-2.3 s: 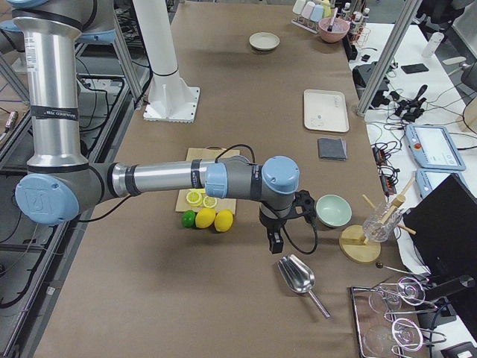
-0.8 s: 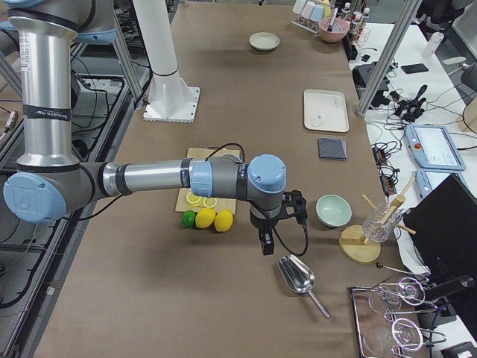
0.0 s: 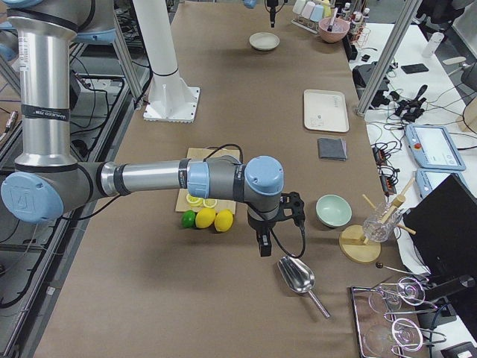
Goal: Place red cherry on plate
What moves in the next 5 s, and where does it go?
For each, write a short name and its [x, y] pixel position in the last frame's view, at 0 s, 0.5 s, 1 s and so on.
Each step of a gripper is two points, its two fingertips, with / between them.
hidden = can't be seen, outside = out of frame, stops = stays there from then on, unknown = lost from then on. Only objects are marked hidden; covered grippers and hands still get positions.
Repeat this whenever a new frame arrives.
round cream plate: [264, 41] [264, 41] [264, 42] [264, 42] [261, 40] [264, 40] [274, 43] [274, 60] [269, 77] [264, 90] [263, 96]
robot's left gripper: [271, 24]/[270, 28] [269, 29]/[267, 33] [266, 34]/[264, 38] [264, 37]/[263, 38] [259, 37]/[259, 37] [264, 32]/[264, 32] [272, 36]/[272, 36] [270, 53]/[270, 53] [265, 69]/[265, 69] [259, 80]/[260, 80] [258, 86]/[259, 87]

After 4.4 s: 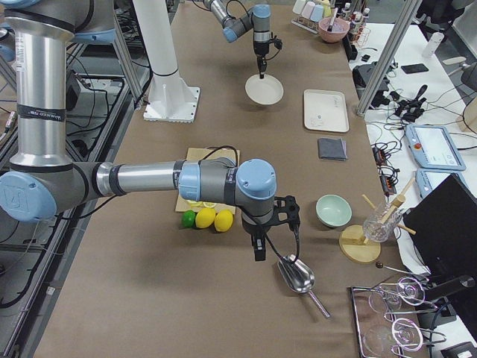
round cream plate: [264, 89] [263, 94] [263, 100] stops
robot's left gripper: [260, 78]/[260, 78] [258, 85]/[259, 85] [258, 89]/[259, 90] [258, 88]/[259, 90] [263, 64]/[265, 68] [271, 28]/[271, 31] [271, 11]/[271, 13] [271, 8]/[271, 11] [270, 9]/[269, 11] stops
robot's right gripper: [256, 227]/[259, 255] [255, 228]/[258, 256] [252, 229]/[255, 257] [251, 229]/[253, 258] [259, 220]/[262, 248] [280, 167]/[285, 191] [268, 123]/[271, 144] [243, 124]/[243, 144] [235, 134]/[234, 151] [237, 140]/[235, 155] [229, 139]/[228, 154]

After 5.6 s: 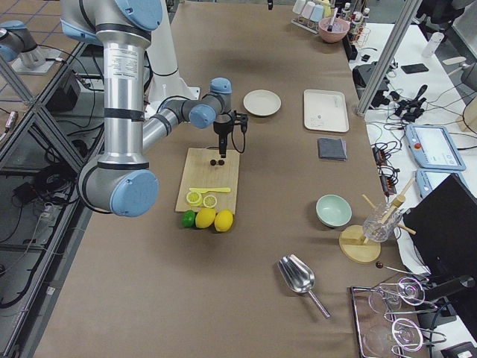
pair of dark red cherries: [217, 162] [217, 162] [217, 162] [217, 159] [220, 146] [226, 120] [244, 94] [253, 89] [258, 90] [258, 95] [257, 99]
robot's right gripper: [225, 145]/[224, 158] [224, 154]/[224, 167] [225, 153]/[224, 166] [224, 159]/[224, 160] [225, 151]/[225, 151] [232, 122]/[232, 122] [252, 93]/[252, 93] [260, 89]/[260, 89] [263, 90]/[263, 91] [263, 97]/[263, 97] [262, 102]/[262, 102]

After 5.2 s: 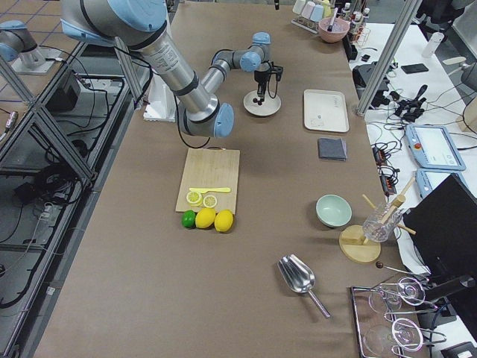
robot's left gripper: [275, 7]/[275, 10] [275, 7]/[275, 10] [276, 7]/[275, 10] [275, 7]/[275, 10] [274, 6]/[274, 10] [265, 4]/[264, 7] [263, 4]/[261, 7] [265, 4]/[263, 8] [268, 6]/[267, 9] [268, 5]/[267, 9] outside
robot's right gripper: [262, 102]/[262, 102] [262, 102]/[262, 102] [263, 97]/[261, 104] [258, 90]/[254, 101] [267, 99]/[264, 111] [278, 110]/[281, 125] [286, 146]/[296, 164] [274, 174]/[284, 196] [267, 177]/[275, 200] [269, 179]/[277, 202] [276, 186]/[284, 210]

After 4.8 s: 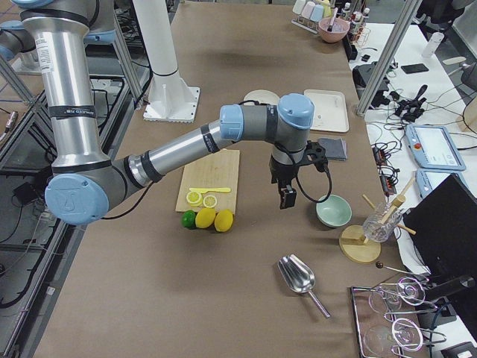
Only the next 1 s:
robot's left gripper: outside/[268, 4] outside outside
robot's right gripper: [274, 184]/[283, 207] [274, 189]/[281, 214] [267, 200]/[271, 227]

